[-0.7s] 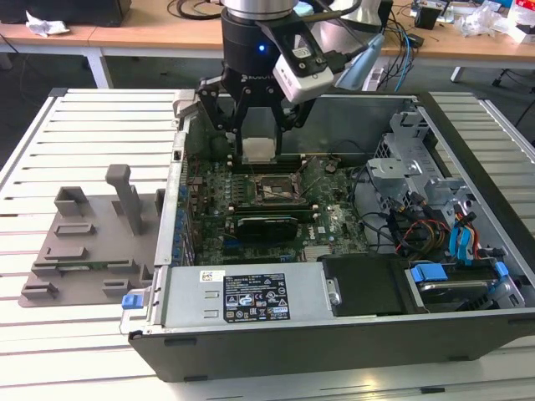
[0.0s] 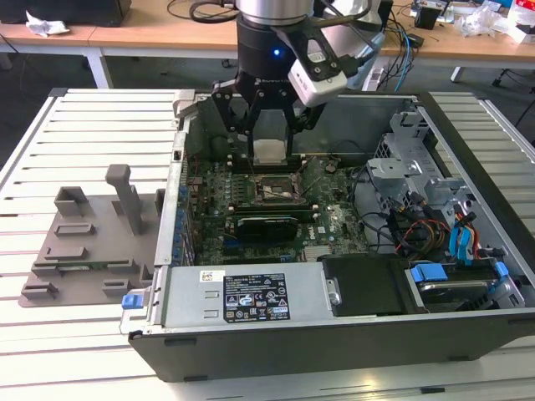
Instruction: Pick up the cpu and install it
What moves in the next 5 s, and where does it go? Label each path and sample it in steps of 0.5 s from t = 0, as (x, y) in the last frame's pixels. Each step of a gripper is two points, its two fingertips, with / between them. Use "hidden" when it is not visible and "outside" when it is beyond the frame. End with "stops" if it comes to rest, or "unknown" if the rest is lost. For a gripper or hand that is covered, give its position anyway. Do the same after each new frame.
square silver CPU: (269, 151) (280, 153) (288, 155) (294, 156) (299, 157) stops
gripper: (285, 153)/(253, 155) (296, 154)/(265, 155) (302, 157)/(272, 158) (309, 156)/(279, 158) (313, 158)/(283, 159) (316, 159)/(287, 161) stops

